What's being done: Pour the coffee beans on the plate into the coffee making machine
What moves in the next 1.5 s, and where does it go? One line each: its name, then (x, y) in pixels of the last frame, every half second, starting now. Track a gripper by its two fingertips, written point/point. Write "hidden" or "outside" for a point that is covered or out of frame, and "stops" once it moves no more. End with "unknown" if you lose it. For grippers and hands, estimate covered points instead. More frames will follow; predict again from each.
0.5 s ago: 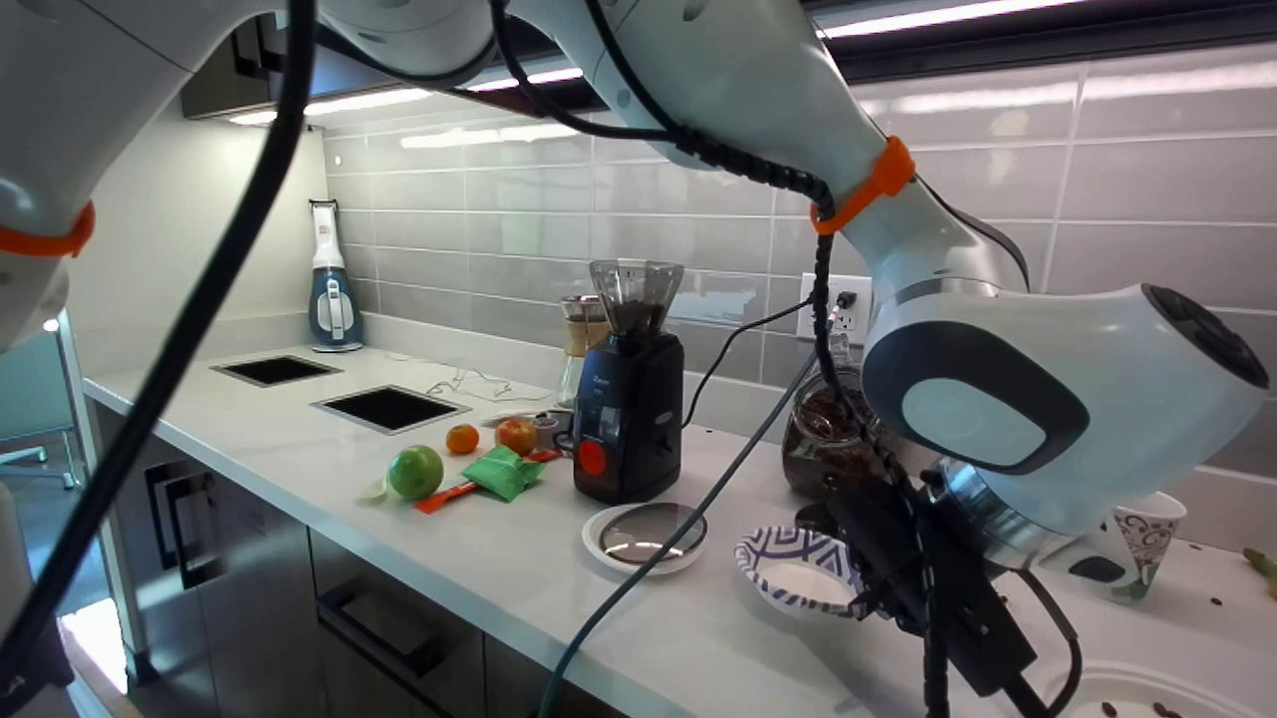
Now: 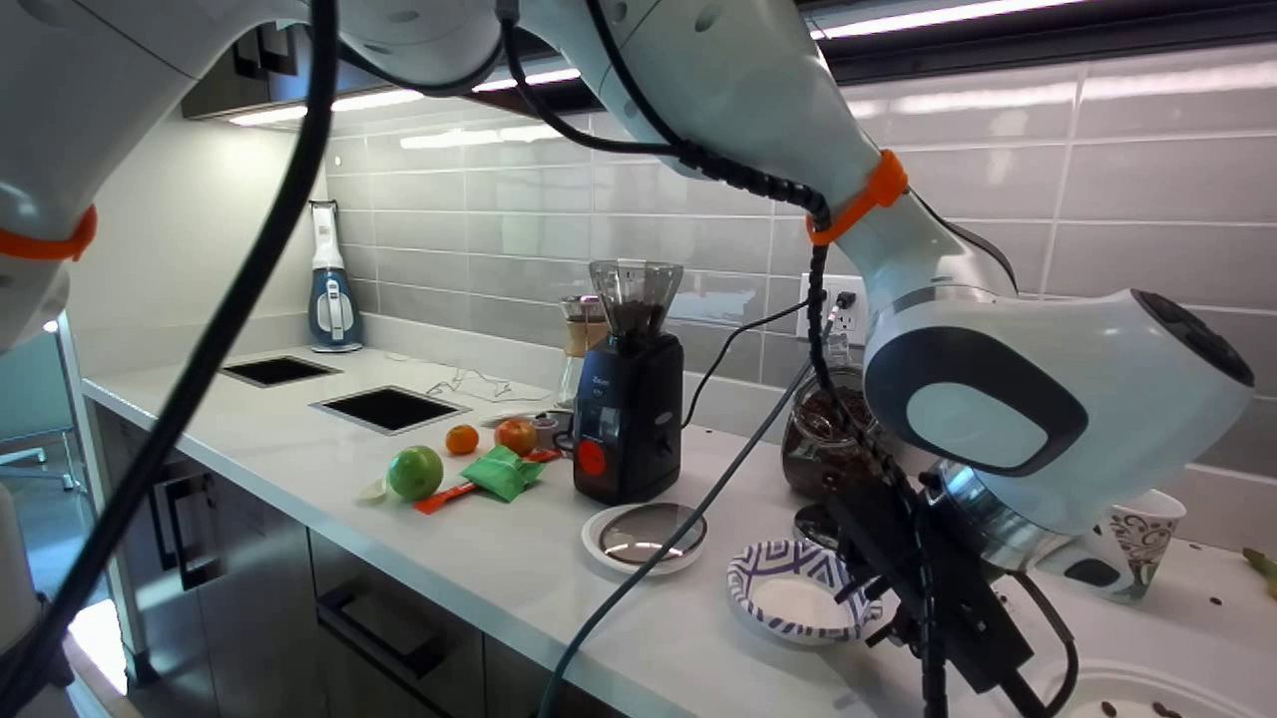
gripper: (872, 642)/(844, 605) (920, 610)/(848, 534) (896, 503)/(822, 437) (854, 437)/(770, 387)

